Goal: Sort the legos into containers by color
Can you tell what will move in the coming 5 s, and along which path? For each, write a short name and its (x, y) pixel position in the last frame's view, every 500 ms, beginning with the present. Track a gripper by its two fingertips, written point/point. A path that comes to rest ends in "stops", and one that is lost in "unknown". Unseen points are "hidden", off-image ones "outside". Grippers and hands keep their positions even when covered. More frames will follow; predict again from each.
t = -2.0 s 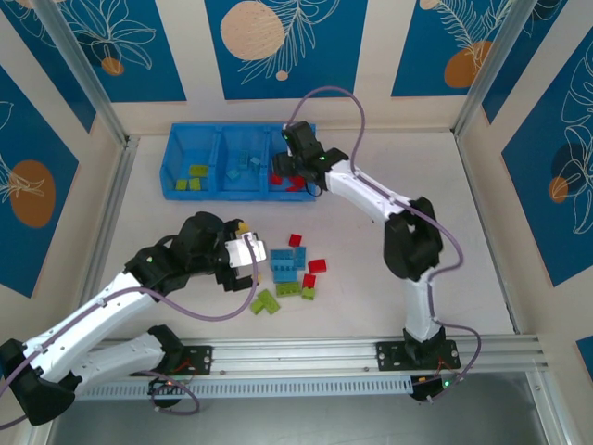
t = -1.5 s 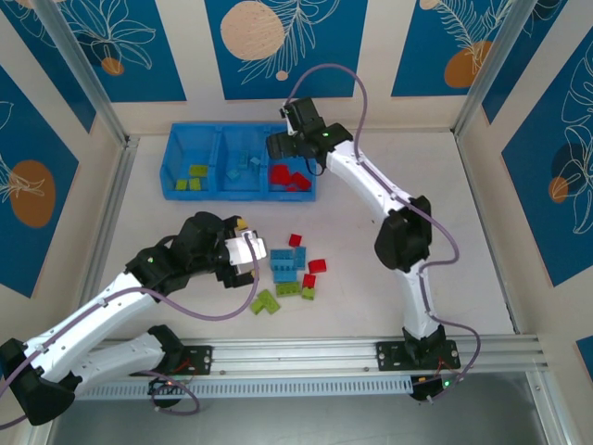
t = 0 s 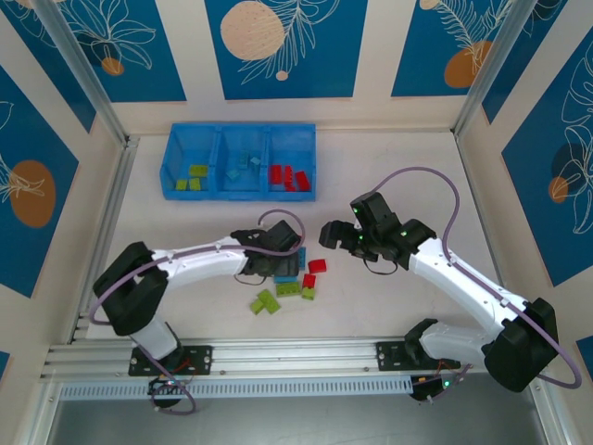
small red lego brick: (309, 281) (309, 281) (309, 281) (309, 281) (309, 281) (309, 281) (309, 281) hidden hidden (292, 162) (295, 158)
robot's left gripper: (260, 266)/(290, 266) (268, 263)/(292, 264) (263, 258)/(282, 258) (225, 169)/(243, 163) (226, 156)/(252, 147) (229, 191)/(260, 206) (229, 240)/(249, 271) (226, 239)/(246, 271) (221, 236)/(243, 268) (219, 234)/(241, 265) (214, 231)/(241, 257)
robot's right gripper: (326, 238)/(354, 246) (327, 240)/(355, 248) (323, 242)/(351, 249) (318, 244)/(346, 250) (322, 244)/(350, 250) (311, 260)/(339, 263) (299, 278)/(322, 280) (310, 263)/(319, 265) (291, 166)/(300, 167) (277, 145)/(299, 148) (303, 214)/(327, 207)

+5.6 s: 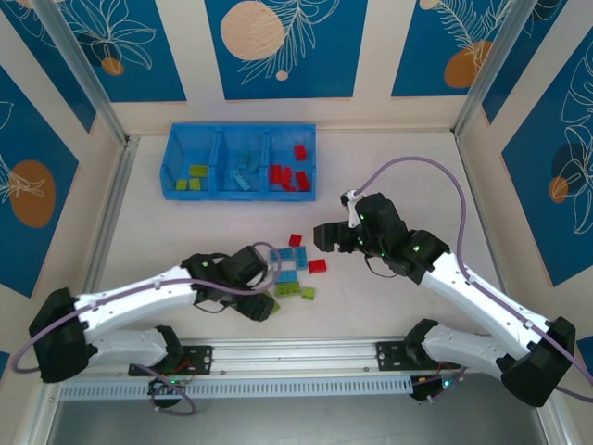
blue lego brick: (300, 258) (300, 258) (300, 258) (300, 258) (300, 258) (300, 258) (300, 258) (300, 258) hidden hidden (246, 169)
robot's left gripper: (243, 295)/(265, 309) (253, 304)/(261, 309) (243, 260)/(249, 263) (189, 175)/(197, 174) (177, 161)/(193, 158) (234, 202)/(248, 214) (230, 234)/(244, 256) (224, 227)/(241, 252) (200, 211)/(230, 240) (192, 208)/(225, 234) (194, 209)/(226, 234)
robot's right gripper: (318, 231)/(344, 227) (320, 229)/(346, 225) (321, 230)/(347, 227) (326, 229)/(352, 227) (333, 234)/(359, 234) (308, 238)/(332, 237) (290, 259)/(308, 253) (300, 261)/(308, 258) (263, 184)/(272, 181) (236, 158)/(250, 152) (267, 164)/(288, 158)

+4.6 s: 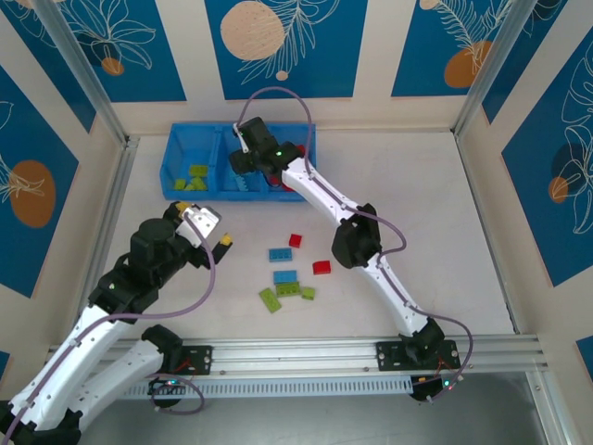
small red lego brick: (295, 240) (295, 240) (295, 240) hidden hidden hidden (294, 163) stops
robot's left gripper: (193, 208)/(225, 234) (195, 209)/(227, 236) (215, 222)/(240, 252) (215, 222)/(240, 253) (215, 222)/(240, 252) (215, 222)/(239, 252) (215, 222)/(239, 252) (237, 234)/(253, 269) (245, 241)/(257, 276) stops
robot's right gripper: (236, 160)/(252, 153) (285, 177)/(309, 172) (290, 235)/(315, 238) (290, 242)/(302, 243) (294, 213)/(303, 213) (282, 154)/(295, 152) (285, 150)/(307, 145) (331, 241)/(357, 239) (323, 253)/(349, 262) (313, 258)/(334, 276) (317, 261)/(331, 275)

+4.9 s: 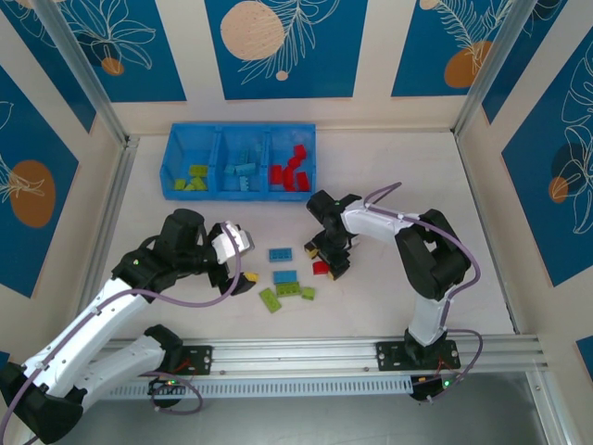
red lego brick: (322, 267) (325, 273) hidden hidden hidden (299, 170) stops
blue lego brick: (280, 254) (280, 254) (280, 254) (280, 254) (280, 254) (280, 254) hidden hidden hidden hidden (249, 173)
robot's left gripper: (243, 240)/(256, 275) (243, 240)/(256, 275) (242, 239)/(256, 274) (239, 237)/(254, 272) (239, 237)/(254, 271) (243, 227)/(269, 250) (255, 249)/(289, 249) (264, 256)/(296, 255) (270, 249)/(290, 248) (228, 169)/(247, 162) (231, 160)/(256, 153)
robot's right gripper: (315, 258)/(331, 274) (326, 268)/(333, 275) (312, 209)/(322, 210) (291, 147)/(299, 145) (288, 136)/(309, 130) (324, 190)/(349, 183) (339, 219)/(371, 216) (340, 220)/(374, 219) (334, 224)/(366, 224) (304, 236)/(331, 236) (300, 240)/(329, 239)

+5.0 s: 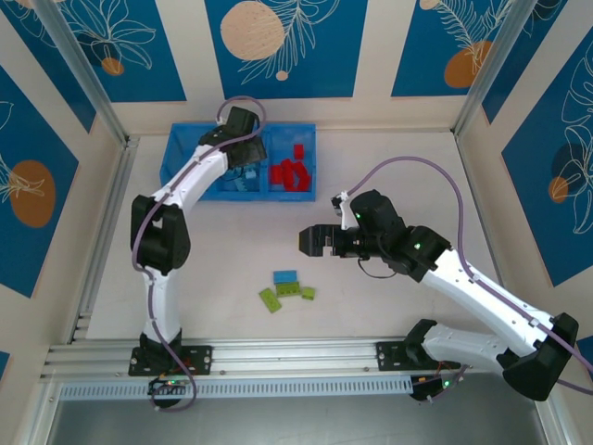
blue lego brick: (240, 184) (239, 184) (239, 184) (239, 184) (239, 184) (236, 184) (234, 184) (230, 184) stops
blue lego brick: (285, 276) (285, 276) (285, 276) (285, 276) hidden hidden (242, 180) stops
robot's left gripper: (231, 160)/(256, 152) (216, 170)/(246, 170) (214, 238)/(237, 270) (222, 253)/(239, 289) (226, 257)/(242, 292) (207, 245)/(232, 274) (200, 241)/(228, 268) (206, 247)/(238, 251) (244, 298)/(276, 297) (252, 304)/(282, 300) (257, 302)/(269, 300)
robot's right gripper: (300, 240)/(329, 239) (294, 251)/(327, 252) (270, 272)/(304, 270) (277, 277)/(296, 276) (258, 217)/(277, 218) (241, 156)/(259, 156) (232, 143)/(259, 142) (285, 177)/(314, 172) (316, 217)/(346, 214) stops

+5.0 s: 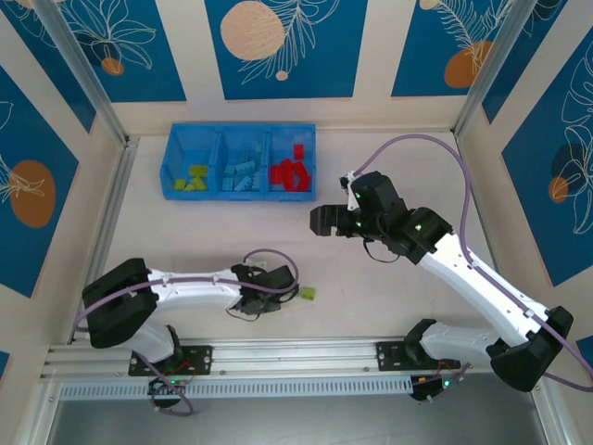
robot's left gripper: (257, 302)/(268, 300) (251, 278)/(260, 276) (196, 185)/(203, 180) (185, 156)/(200, 143) (213, 185)/(233, 175) (257, 269)/(288, 271) (269, 282)/(299, 286) (268, 287)/(293, 289) (261, 283)/(281, 284) (208, 212)/(227, 204) (163, 152)/(177, 139)
robot's right gripper: (315, 217)/(346, 215) (310, 225)/(339, 223) (307, 227)/(336, 225) (309, 232)/(338, 231) (307, 232)/(335, 231) (306, 233)/(336, 232) (313, 233)/(343, 234) (313, 235)/(343, 235) (306, 241)/(334, 241) (298, 257)/(326, 252) (301, 255)/(329, 251)

